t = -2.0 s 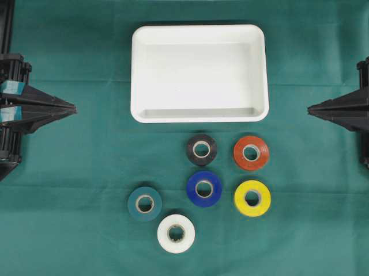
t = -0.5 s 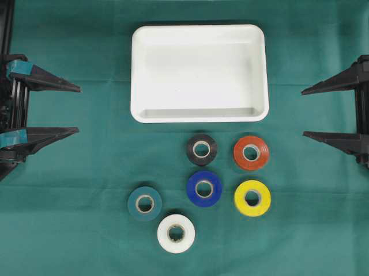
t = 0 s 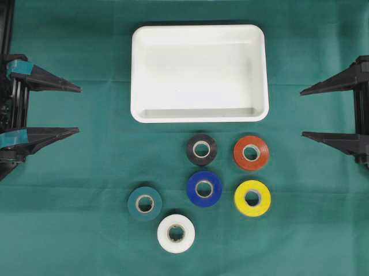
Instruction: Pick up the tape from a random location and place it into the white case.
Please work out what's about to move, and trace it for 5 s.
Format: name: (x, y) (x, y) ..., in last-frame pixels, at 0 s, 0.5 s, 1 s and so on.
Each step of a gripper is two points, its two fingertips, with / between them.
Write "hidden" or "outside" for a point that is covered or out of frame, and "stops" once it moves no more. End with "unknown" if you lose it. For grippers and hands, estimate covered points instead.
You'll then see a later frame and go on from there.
robot's left gripper: (82, 88)/(79, 136) (102, 90)/(99, 137) (165, 92)/(164, 139) (207, 93)/(207, 140) (206, 108)/(207, 151) (206, 119)/(207, 160) (207, 124)/(208, 166) (206, 126)/(220, 164) (209, 129)/(230, 162) (207, 130)/(227, 161) (206, 129)/(226, 161)
robot's right gripper: (307, 139)/(303, 88) (307, 140)/(302, 89) (305, 140)/(301, 89) (305, 141)/(300, 90) (304, 141)/(300, 90) (300, 142)/(296, 92) stops

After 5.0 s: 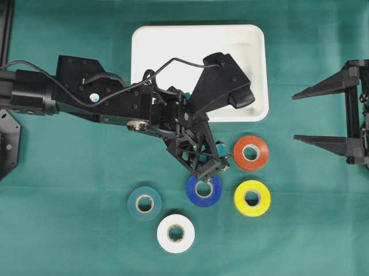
black tape roll: (201, 150) (201, 150) (201, 150) (201, 150) (201, 150) (201, 150) (201, 150) (201, 150) (203, 142) (201, 133) (201, 127)
robot's left gripper: (206, 129)/(226, 161) (205, 132)/(224, 163) (199, 137)/(219, 165) (195, 143)/(215, 168) (198, 145)/(216, 169) (204, 154)/(208, 160) (204, 154)/(208, 159) (204, 155)/(208, 160) (209, 150)/(213, 156) (205, 142)/(209, 149) (206, 138)/(209, 145)
robot's right gripper: (298, 142)/(294, 93) (298, 142)/(294, 93) (294, 143)/(291, 95) (291, 141)/(288, 93) stops

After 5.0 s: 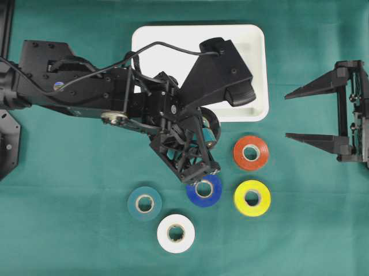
black tape roll: (201, 126) (201, 126) (201, 126) (201, 126) (198, 109) (193, 75) (186, 42) (186, 41) (186, 42) (185, 45) (185, 57)
robot's left gripper: (206, 137)/(210, 145) (205, 138)/(209, 146) (205, 138)/(209, 146) (205, 138)/(209, 146) (204, 136)/(208, 144) (201, 83)/(205, 89) (193, 46)/(199, 52) (196, 45)/(201, 50) (194, 48)/(199, 54) (192, 49)/(198, 55) (190, 68)/(195, 73)

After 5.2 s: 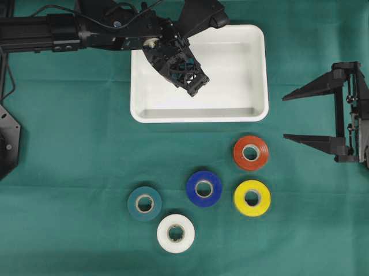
black tape roll: (185, 62) (187, 73) (190, 79) stops
robot's left gripper: (184, 70)/(189, 75) (189, 76)/(194, 81) (196, 79)/(200, 84) (187, 73)/(207, 95) (188, 73)/(207, 95) (190, 59)/(211, 83) (188, 57)/(210, 82) (199, 101)/(215, 132) (189, 96)/(204, 128) (151, 88)/(158, 125) (113, 91)/(114, 131)

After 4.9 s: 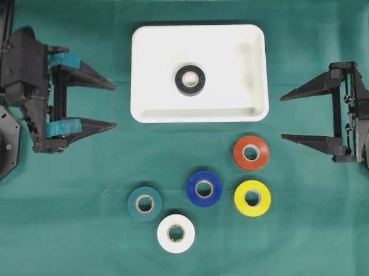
robot's left gripper: (116, 88)/(117, 128) (101, 104)/(101, 140) (90, 107)/(91, 141) stops
robot's right gripper: (284, 141)/(282, 94) (284, 141)/(282, 94) (284, 141)/(282, 95) (287, 158)/(281, 111) (288, 166)/(280, 119) (245, 175)/(237, 128) (166, 198)/(158, 150) (117, 209)/(111, 160) (122, 208)/(119, 162) (135, 206)/(136, 163) (136, 206)/(137, 163)

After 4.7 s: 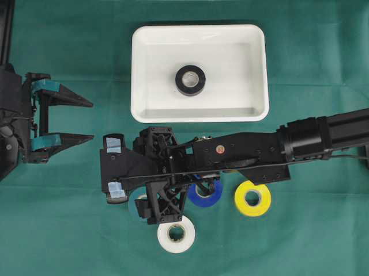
teal tape roll: (145, 204) (145, 204) (145, 204) (145, 204) (145, 204) (145, 204) (144, 202) (143, 201) (142, 199) (146, 191) (149, 187)
robot's right gripper: (136, 206)/(136, 163) (135, 206)/(136, 163) (135, 206)/(136, 163) (135, 206)/(136, 163) (137, 207)/(138, 166) (138, 208)/(139, 169) (139, 208)/(141, 172) (137, 198)/(137, 182) (140, 195)/(141, 182) (138, 186)/(139, 170) (146, 178)/(146, 161)

